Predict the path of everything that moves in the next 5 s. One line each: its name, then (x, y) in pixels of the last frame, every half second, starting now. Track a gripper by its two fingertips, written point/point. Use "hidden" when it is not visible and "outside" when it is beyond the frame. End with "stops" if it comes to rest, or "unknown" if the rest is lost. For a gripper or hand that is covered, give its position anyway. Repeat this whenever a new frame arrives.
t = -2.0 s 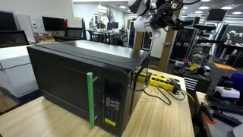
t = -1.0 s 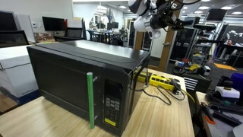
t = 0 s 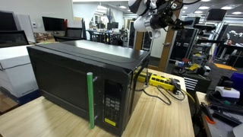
robot gripper: (193, 22)/(185, 28) (192, 24)/(184, 30) (185, 37)/(177, 39) (185, 49)/(178, 51) (185, 61)/(179, 63) (183, 71)/(177, 72) (180, 74)/(172, 76) (179, 76)/(169, 79) stops

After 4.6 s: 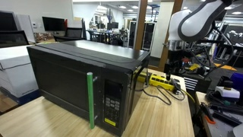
robot gripper: (178, 78)/(168, 80) (179, 77)/(170, 79) (180, 76)/(171, 78) (179, 77)/(170, 79) (177, 79)/(168, 81) (176, 80)/(167, 82) (175, 82)/(166, 84) (175, 84)/(167, 85) (175, 84)/(170, 85) (174, 81)/(172, 82) (175, 77)/(172, 78)

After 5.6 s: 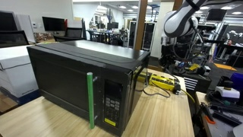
black power cord with plug: (162, 83) (163, 81) (165, 78) (168, 76) (172, 74) (173, 73) (173, 74) (172, 75) (171, 76) stops
robot gripper: (166, 70)/(163, 71) (167, 67)/(165, 68) (169, 64)/(167, 65) (174, 63)/(171, 65) (179, 64)/(177, 65) (179, 66)/(178, 67) (178, 70)/(177, 72) (177, 72)/(175, 74) (176, 73)/(174, 75) stops

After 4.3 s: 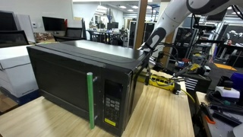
robot gripper: (175, 74)/(174, 76) (175, 74)/(174, 76) (175, 75)/(174, 77) (175, 75)/(174, 77) (166, 71)/(165, 73) (168, 65)/(167, 67) (175, 65)/(174, 67) (178, 72)/(177, 74) (178, 75)/(176, 77) (177, 76)/(175, 78) (175, 76)/(174, 78)

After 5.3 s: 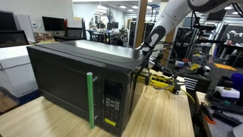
black power cord with plug: (168, 80) (167, 79) (166, 78) (166, 78) (165, 78) (165, 78) (163, 77) stops
robot gripper: (174, 76)/(172, 78) (171, 75)/(169, 77) (168, 74)/(166, 76) (167, 74)/(165, 75) (166, 73)/(165, 75) (166, 73)/(164, 75) (162, 72)/(160, 74) (161, 71)/(159, 73) (163, 69)/(161, 71) (166, 70)/(164, 71) (166, 72)/(164, 74)

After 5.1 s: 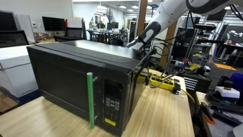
robot gripper: (166, 72)/(164, 74) (165, 73)/(163, 75) (164, 73)/(162, 75) (163, 73)/(162, 75) (163, 73)/(161, 75) (164, 73)/(160, 76) (160, 72)/(156, 74) (155, 69)/(149, 72) (150, 67)/(143, 70) (148, 67)/(140, 69) (150, 63)/(142, 65)

